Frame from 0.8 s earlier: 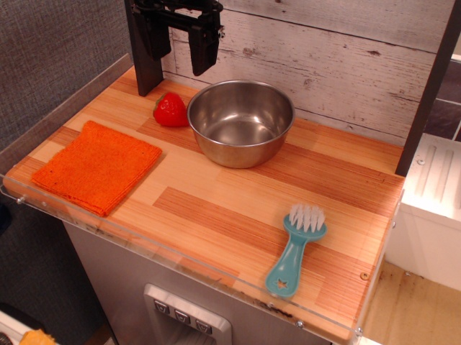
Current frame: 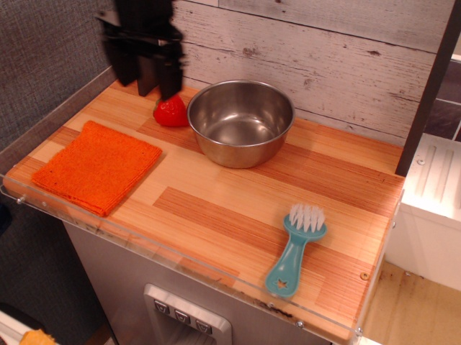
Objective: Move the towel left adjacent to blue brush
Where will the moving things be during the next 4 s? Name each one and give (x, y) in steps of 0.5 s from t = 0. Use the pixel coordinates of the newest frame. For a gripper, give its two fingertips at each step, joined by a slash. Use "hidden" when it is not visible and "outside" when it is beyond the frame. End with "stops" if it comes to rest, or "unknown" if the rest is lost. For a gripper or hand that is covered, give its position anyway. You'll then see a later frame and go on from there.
orange towel: (97, 167) (97, 167) (97, 167) (97, 167) (97, 169) (99, 175) (148, 190) (208, 207) (242, 226)
blue brush with white bristles: (296, 249) (296, 249) (296, 249) (296, 249) (296, 249) (296, 249) (297, 249) (299, 250) (304, 254)
black robot gripper: (128, 85)/(167, 99) (103, 115)/(141, 132) (79, 146)/(115, 165) (62, 167)/(97, 188) (66, 171)/(99, 191) (67, 180)/(100, 201) (115, 196)/(152, 218) (174, 213)/(217, 236) (206, 223)/(255, 247)

